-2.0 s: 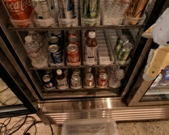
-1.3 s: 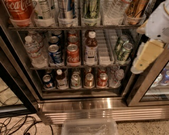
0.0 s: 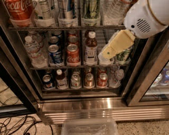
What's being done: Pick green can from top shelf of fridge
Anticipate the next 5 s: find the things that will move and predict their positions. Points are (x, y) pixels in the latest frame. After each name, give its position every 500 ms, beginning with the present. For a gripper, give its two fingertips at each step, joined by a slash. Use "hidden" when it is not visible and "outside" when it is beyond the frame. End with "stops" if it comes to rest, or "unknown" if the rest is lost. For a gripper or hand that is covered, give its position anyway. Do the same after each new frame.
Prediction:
robot gripper: (100, 59)/(124, 22) (90, 68)/(120, 31) (78, 69)/(114, 31) (70, 57)/(111, 23) (67, 51)/(111, 20) (67, 47)/(113, 19) (66, 43)/(114, 18) (61, 29)/(112, 6) (62, 20)/(115, 0) (69, 23)/(118, 5) (76, 24)/(112, 11)

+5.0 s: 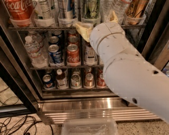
robot gripper: (76, 24)/(112, 11) (76, 20)/(111, 8) (76, 16)/(110, 5) (76, 13)/(108, 2) (76, 11)/(104, 1) (76, 9)/(102, 0) (77, 9)/(102, 1) (78, 9)/(102, 1) (79, 8)/(101, 1) stops

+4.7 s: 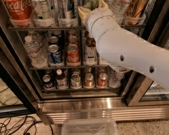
green soda can: (91, 9) (91, 9) (90, 9) (91, 7) (91, 4) (92, 2) (93, 1) (98, 5) (108, 16) (119, 28) (117, 27)
robot gripper: (79, 7)/(101, 1) (79, 7)/(100, 0) (79, 7)/(100, 0) (79, 5)/(100, 0) (80, 1)/(102, 0) (80, 0)/(102, 0) (80, 0)/(104, 0) (84, 4)/(108, 3) (95, 15)/(116, 11) (105, 27)/(124, 19) (104, 26)/(120, 18)

